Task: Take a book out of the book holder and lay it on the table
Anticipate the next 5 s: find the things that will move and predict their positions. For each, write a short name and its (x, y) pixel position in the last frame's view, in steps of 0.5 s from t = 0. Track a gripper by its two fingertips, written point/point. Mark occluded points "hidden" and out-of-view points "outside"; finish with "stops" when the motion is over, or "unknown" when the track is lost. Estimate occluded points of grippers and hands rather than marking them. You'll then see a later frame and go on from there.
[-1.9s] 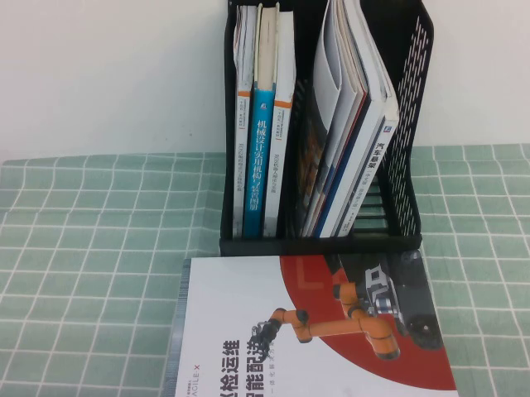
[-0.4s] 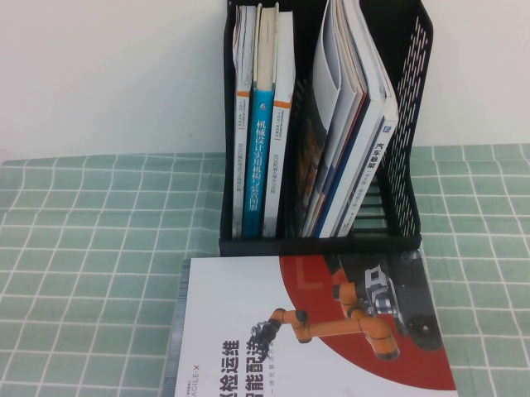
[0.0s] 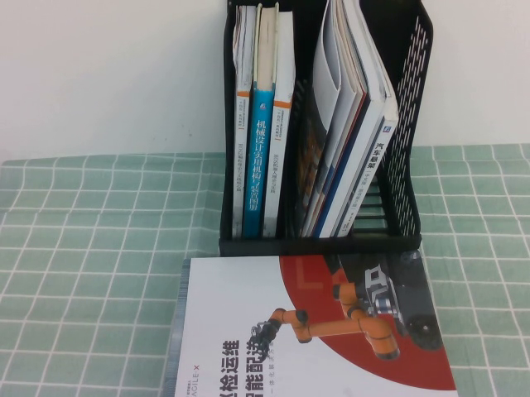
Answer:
white and teal car suspension book: (360, 124) (360, 124) (360, 124) (360, 124) (360, 124) (356, 124) (348, 124) (345, 124) (347, 124) (349, 123) (365, 100)
bundle of white magazines: (338, 120) (338, 120) (338, 120) (338, 120) (338, 120) (328, 120) (317, 120) (314, 120) (314, 120) (311, 119) (323, 118)
robot's left gripper: outside outside outside (46, 148)/(46, 148) (411, 138)/(411, 138) (437, 63)/(437, 63) (381, 78)/(381, 78) (380, 78)/(380, 78) (380, 77)/(380, 77) (378, 70)/(378, 70) outside
robot's right gripper: outside outside outside outside outside (522, 159)/(522, 159) (418, 202)/(446, 177) (345, 147)/(378, 128) (343, 133)/(369, 117) (355, 128)/(364, 122) (367, 116)/(378, 111)

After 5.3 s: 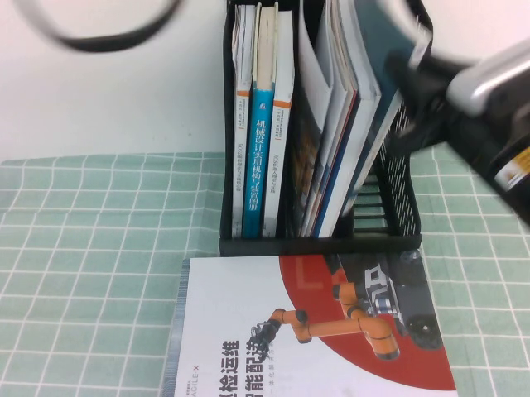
white and teal car suspension book: (377, 83) (439, 29) (373, 95) (347, 207) (330, 304) (332, 363) (328, 359) (324, 355) (321, 352) stops
bundle of white magazines: (333, 118) (319, 118) (349, 120) (358, 120) stops
robot's left gripper: outside outside (79, 16)/(79, 16) (60, 187)/(60, 187) (79, 215)/(79, 215) (82, 217)/(82, 217) (82, 217)/(82, 217) (82, 220)/(82, 220) (77, 222)/(77, 222) outside (26, 349)/(26, 349)
robot's right gripper: (396, 48)/(410, 41) outside (392, 47)/(401, 21) (270, 224)/(273, 207) outside/(230, 389) outside (226, 391)/(227, 376) outside/(210, 391) outside (388, 136)/(389, 136) outside

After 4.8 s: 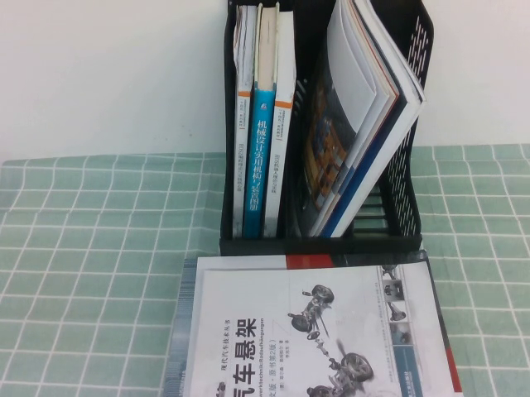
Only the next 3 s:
robot's left gripper: outside (68, 331)/(68, 331) (90, 355)/(90, 355) (64, 368)/(64, 368) (33, 382)/(33, 382) outside outside

